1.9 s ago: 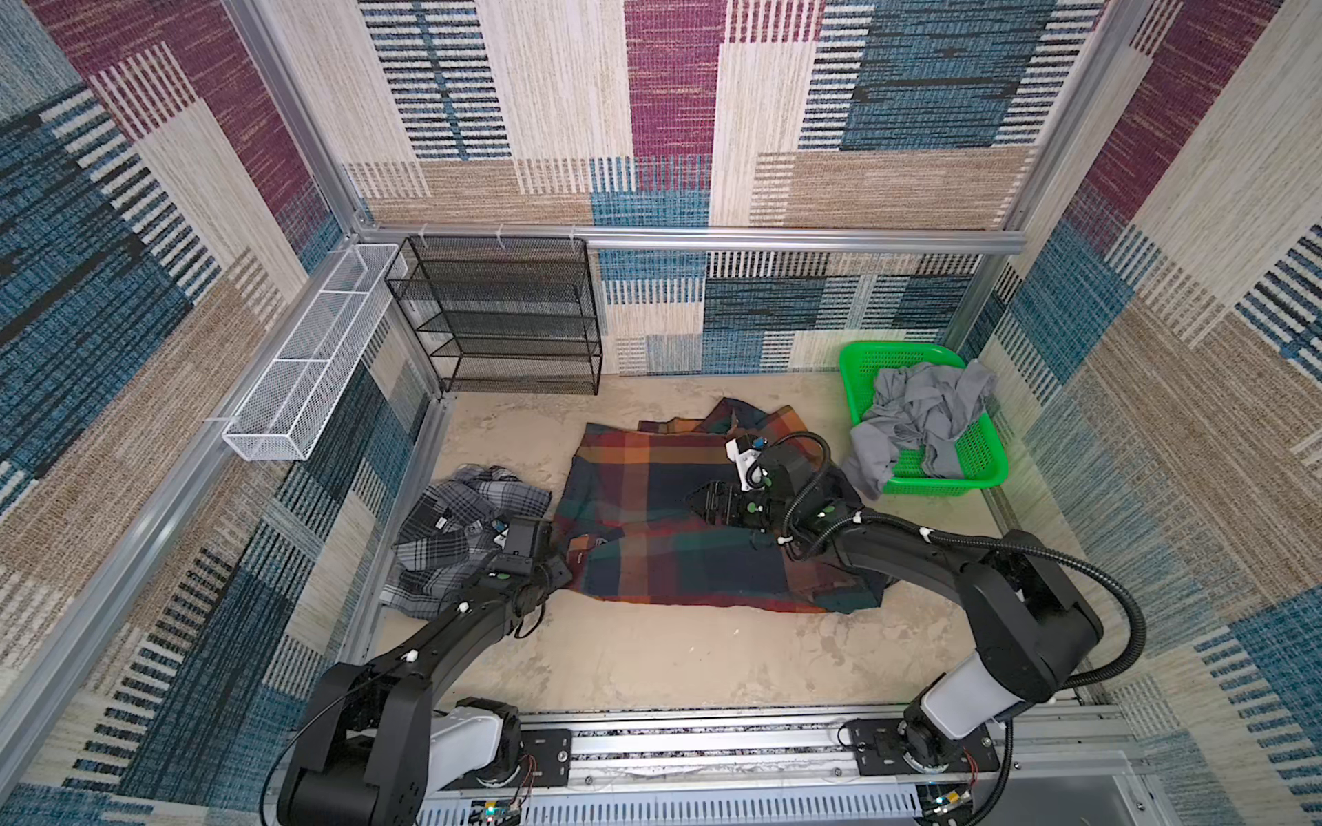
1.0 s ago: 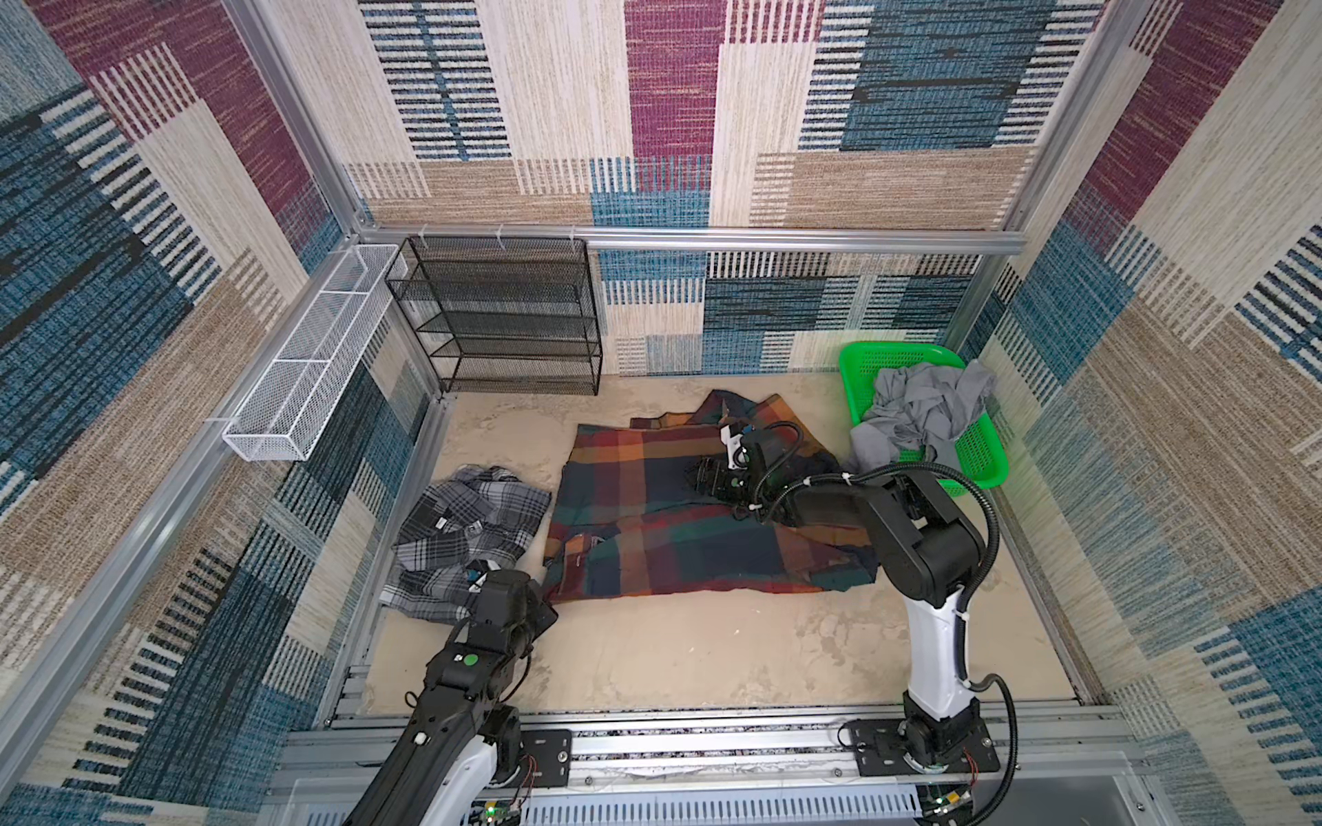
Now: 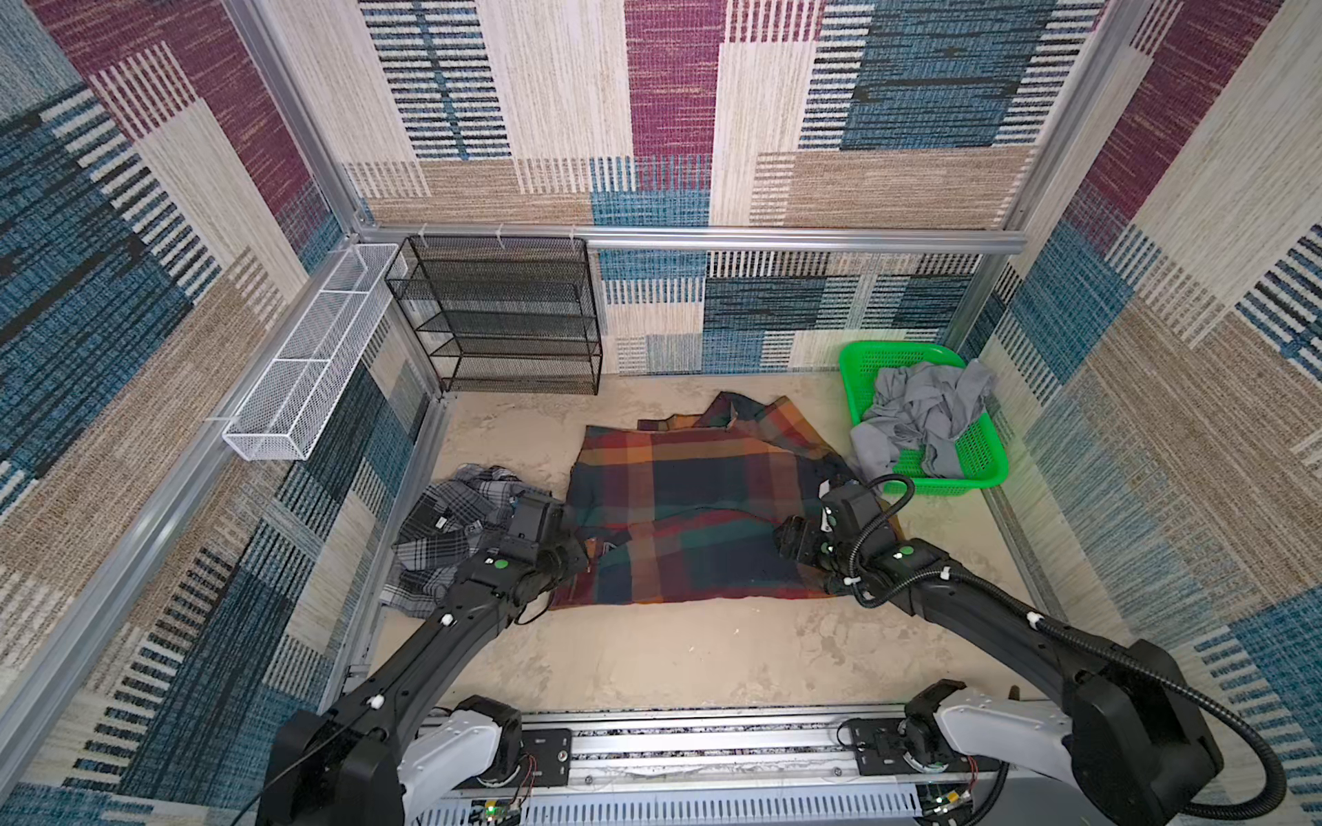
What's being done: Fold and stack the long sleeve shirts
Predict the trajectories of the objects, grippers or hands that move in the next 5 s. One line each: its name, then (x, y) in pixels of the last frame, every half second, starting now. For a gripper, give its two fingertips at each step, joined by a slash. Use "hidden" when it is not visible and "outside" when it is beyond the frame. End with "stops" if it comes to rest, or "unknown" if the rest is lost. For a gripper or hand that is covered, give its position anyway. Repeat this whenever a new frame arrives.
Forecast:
multicolor plaid shirt: (711, 510) (711, 510) (713, 524) (715, 535) (715, 535) (715, 535) (715, 535) (715, 535) (715, 531) (713, 536) (711, 545)
robot's left gripper: (565, 559)/(585, 547) (588, 560)/(607, 550) (574, 577)/(594, 567) (548, 556)/(591, 534) (561, 457)/(607, 449) (565, 437)/(602, 434) (568, 439)/(604, 436) (576, 453)/(606, 450) (579, 456)/(598, 454) (571, 447)/(586, 445) (572, 445)/(593, 442)
robot's right gripper: (776, 534)/(816, 548) (826, 541)/(863, 562) (818, 538)/(850, 559) (828, 536)/(865, 562) (751, 408)/(789, 411) (716, 404)/(748, 394) (723, 422)/(745, 412) (735, 429)/(735, 429) (731, 407)/(732, 406) (740, 421)/(740, 421) (729, 527)/(745, 521)

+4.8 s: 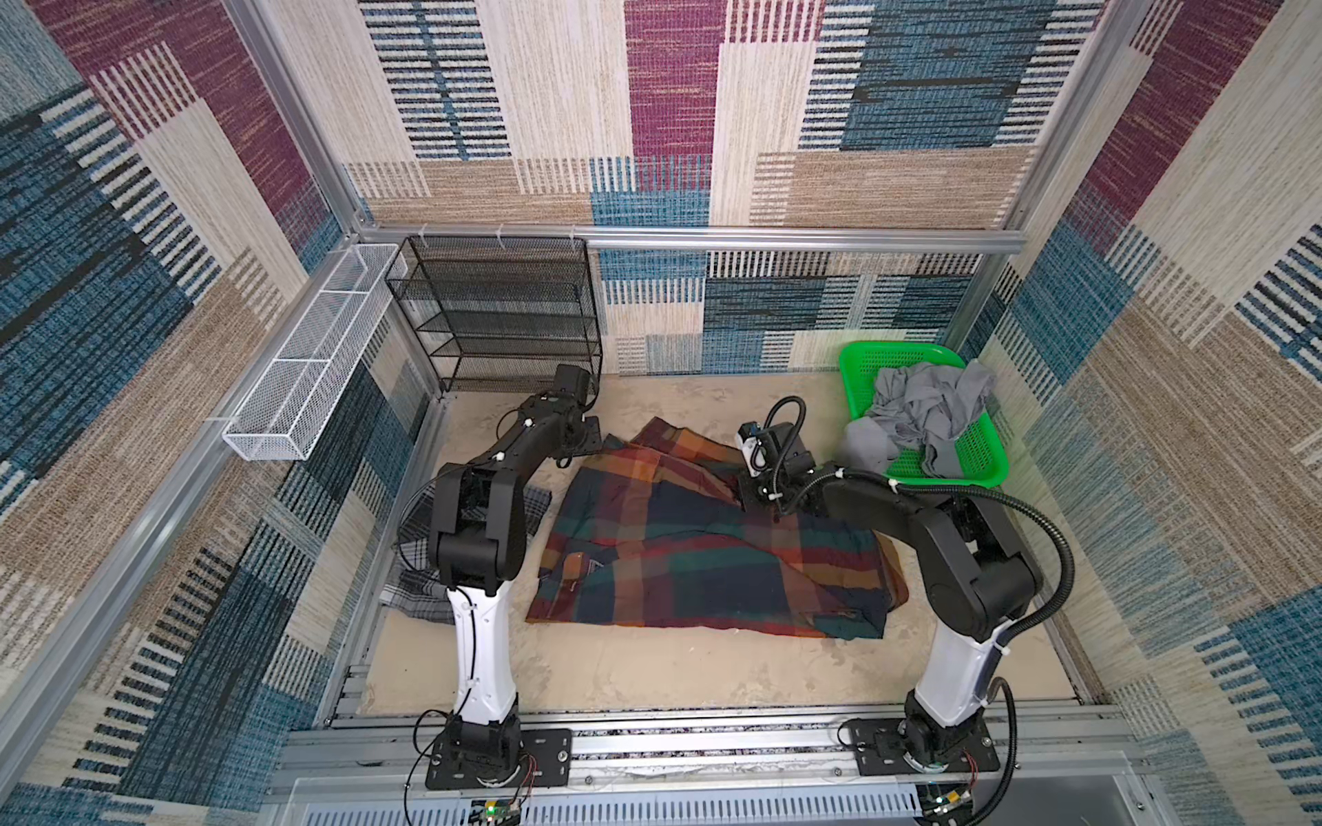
robot's left gripper: (571, 447)/(593, 444) (573, 446)/(594, 443) (573, 446)/(595, 443) (573, 444)/(595, 441) (572, 437)/(597, 432) (585, 423)/(613, 418) (600, 448)/(627, 445) (613, 455)/(624, 454) (601, 436)/(603, 436) (582, 454)/(584, 454) (570, 484)/(571, 483)
robot's right gripper: (738, 489)/(745, 487) (710, 468)/(734, 461) (666, 426)/(692, 416) (679, 438)/(684, 435) (692, 401)/(693, 401) (715, 340)/(716, 340) (715, 359)/(716, 358) (713, 363)/(714, 362) (736, 362)/(736, 362) (809, 382)/(809, 382) (868, 446)/(869, 445)

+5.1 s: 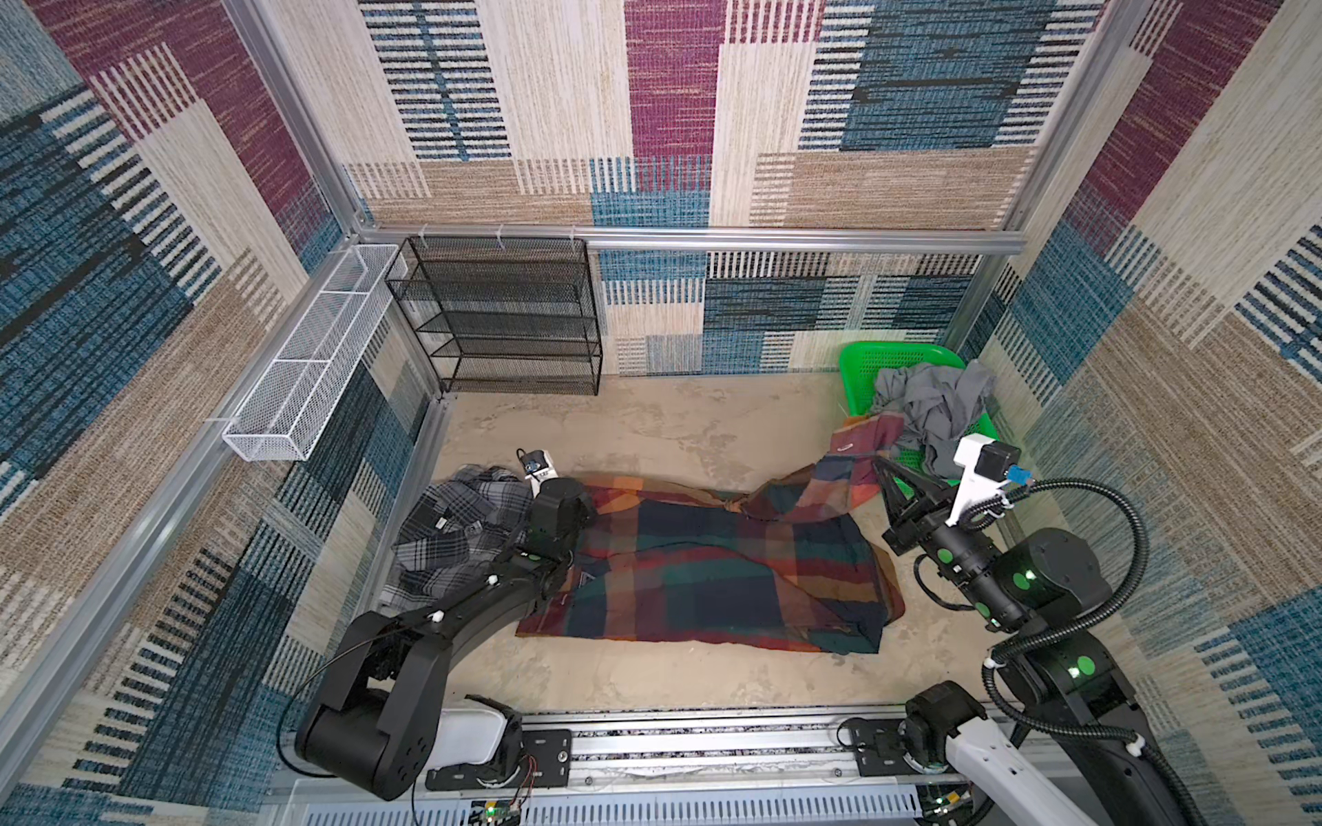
robot's left gripper: (569, 488)/(570, 487) (555, 524)/(563, 520) (515, 533)/(552, 510) (540, 553)/(580, 529) (565, 547)/(575, 540) (569, 509)/(570, 508) (535, 558)/(562, 542) (525, 536)/(563, 511) (545, 524)/(583, 502) (560, 528)/(596, 507) (564, 535)/(600, 514)
robot's right gripper: (874, 459)/(875, 459) (883, 516)/(884, 516) (896, 561)/(896, 562) (881, 573)/(882, 573) (877, 571)/(878, 571) (880, 569)/(881, 569) (870, 578)/(870, 578) (860, 580)/(860, 580) (853, 602)/(853, 602) (839, 596)/(850, 603) (855, 564)/(870, 571)

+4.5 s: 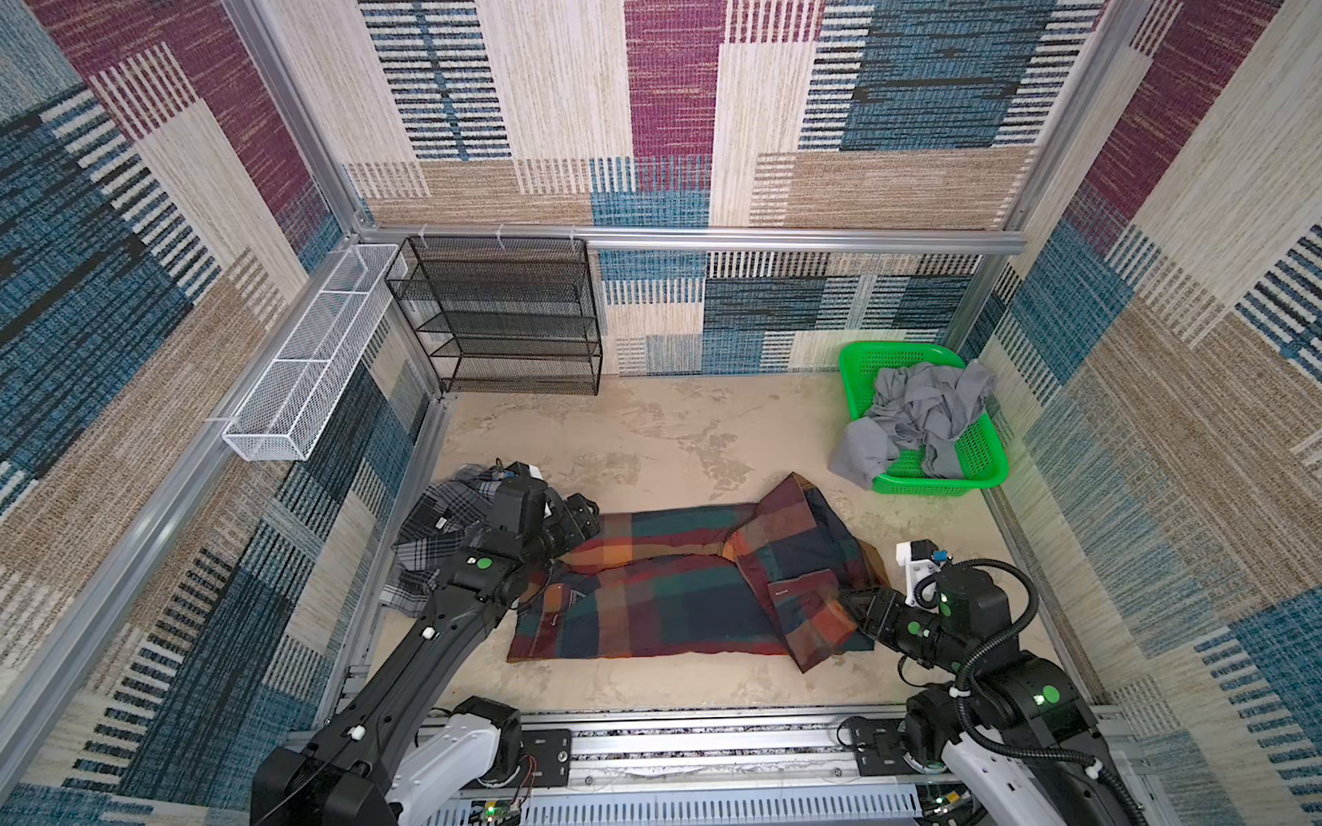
robot's left gripper: (560, 528)/(596, 507) (564, 535)/(600, 514) (563, 534)/(600, 513) (578, 537)/(612, 518) (591, 547)/(624, 529) (610, 534)/(641, 516) stops
robot's right gripper: (839, 596)/(850, 603) (855, 564)/(870, 571) (871, 531)/(914, 541) (863, 513)/(912, 527) (808, 524)/(840, 535) (791, 522)/(818, 531) (797, 530)/(807, 533) (800, 516)/(822, 520) (797, 514)/(815, 519) (808, 516)/(809, 516) (827, 553)/(827, 554)

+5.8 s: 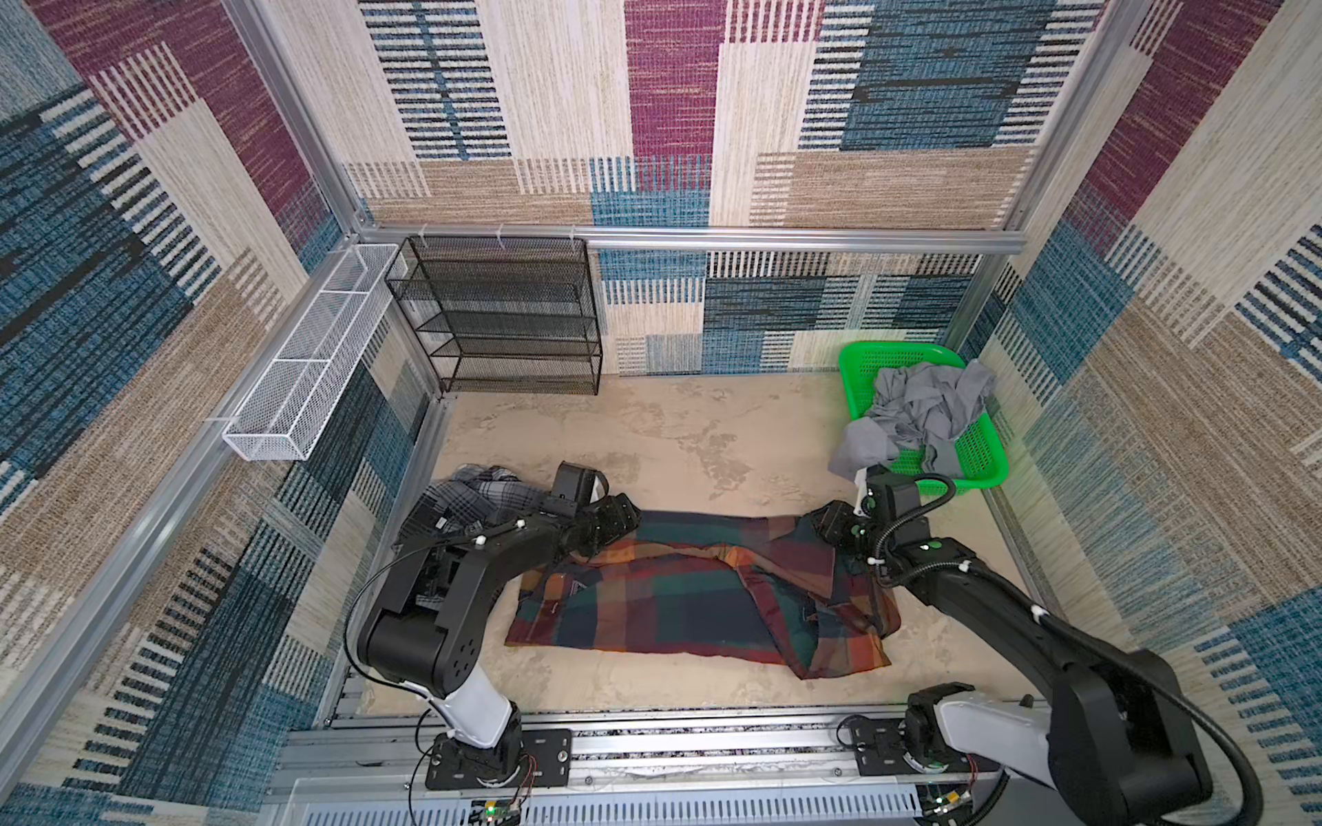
multicolor plaid shirt: (708, 589) (704, 576) (706, 560) stops
robot's left gripper: (613, 535)/(641, 516) (613, 530)/(640, 510) (617, 497)/(644, 475) (597, 480)/(635, 455) (541, 502)/(593, 487) (515, 519)/(571, 508) (512, 519)/(570, 508) (505, 518)/(563, 506) (468, 519)/(530, 501) (436, 526)/(501, 501) (428, 530)/(494, 503)
robot's right gripper: (811, 516)/(827, 526) (820, 541)/(829, 548) (816, 485)/(829, 494) (788, 538)/(819, 547) (805, 583)/(825, 588) (796, 593)/(825, 599) (811, 611)/(812, 611) (809, 542)/(811, 543) (710, 456)/(712, 455) (594, 483)/(596, 482) (565, 519)/(566, 518)

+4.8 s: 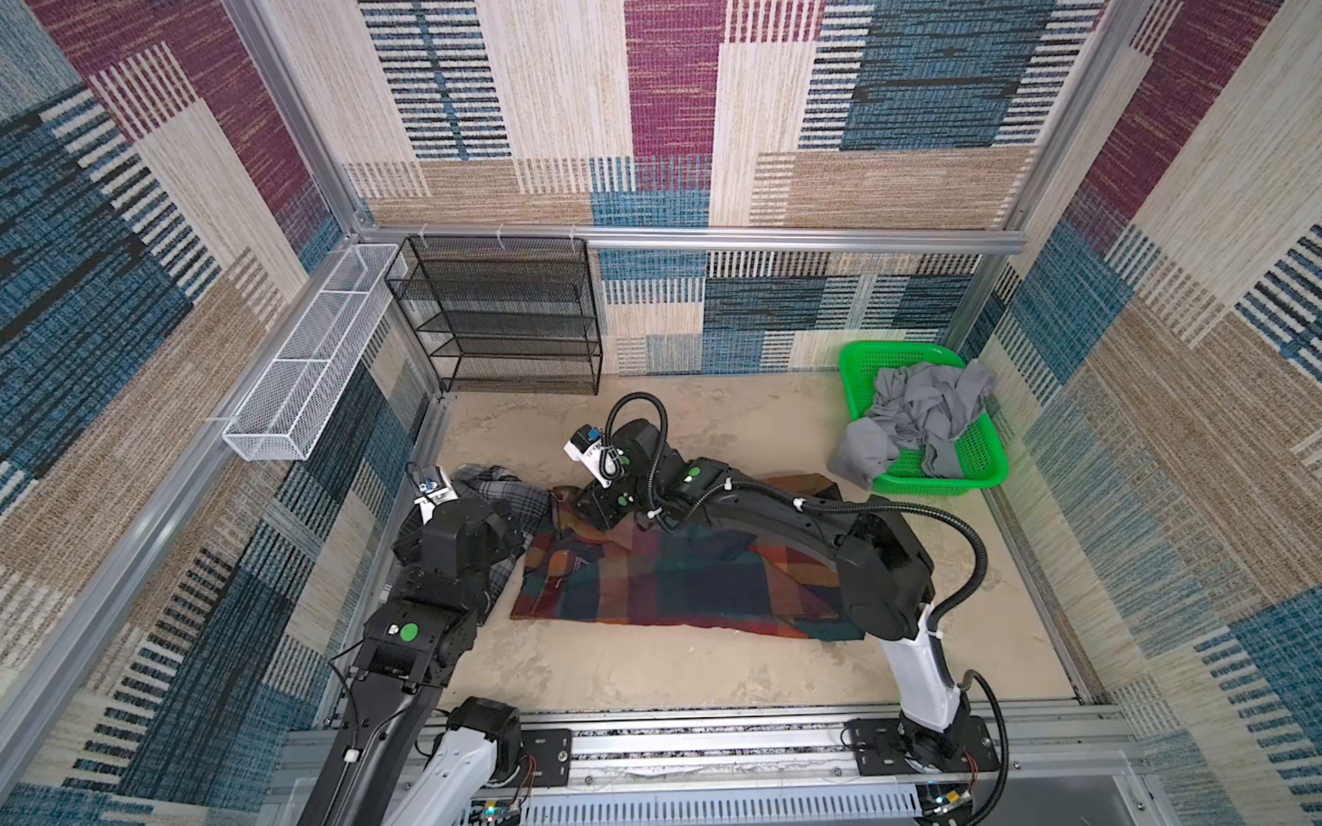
multicolor plaid shirt: (704, 555) (704, 555) (704, 555) (704, 555) (704, 555) (706, 564) (710, 583) (711, 592) stops
robot's left gripper: (429, 529)/(494, 503) (428, 531)/(493, 504) (430, 531)/(495, 505) (508, 514)/(563, 498) (579, 513)/(627, 500) (586, 529)/(631, 514) stops
robot's right gripper: (571, 506)/(572, 505) (565, 530)/(567, 529) (604, 496)/(637, 485) (773, 491)/(804, 506) (789, 489)/(805, 499) (795, 488)/(796, 489) (812, 538)/(813, 538) (809, 545)/(821, 555) (834, 521)/(846, 532) (817, 514)/(820, 517) (833, 556)/(839, 563)

